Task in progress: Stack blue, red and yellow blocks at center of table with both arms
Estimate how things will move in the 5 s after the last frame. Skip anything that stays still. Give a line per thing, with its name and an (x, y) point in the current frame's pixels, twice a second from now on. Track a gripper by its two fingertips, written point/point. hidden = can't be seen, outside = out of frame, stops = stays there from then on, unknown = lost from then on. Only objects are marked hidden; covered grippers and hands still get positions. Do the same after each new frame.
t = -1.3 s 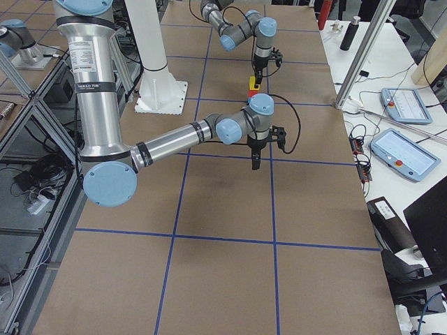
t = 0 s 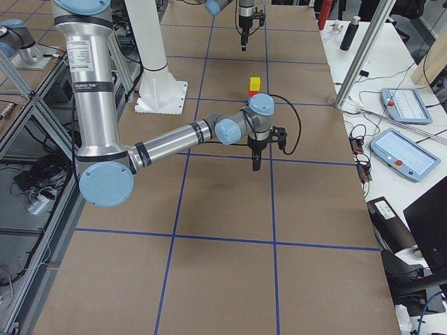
robot's left gripper: (246, 42)/(244, 50) (253, 14)/(249, 21) (257, 3)/(254, 8) outside/(255, 5) outside/(254, 5) outside/(254, 5) (254, 0)/(253, 5) outside/(252, 5) outside/(254, 4) outside/(254, 0) outside
robot's right gripper: (255, 152)/(255, 170) (260, 156)/(259, 175) (260, 164)/(260, 184) (259, 167)/(259, 188) (258, 169)/(258, 190) (258, 169)/(258, 190) (258, 169)/(258, 190) (257, 171)/(258, 192) (256, 180)/(258, 201) (255, 182)/(257, 204) (253, 184)/(255, 206)

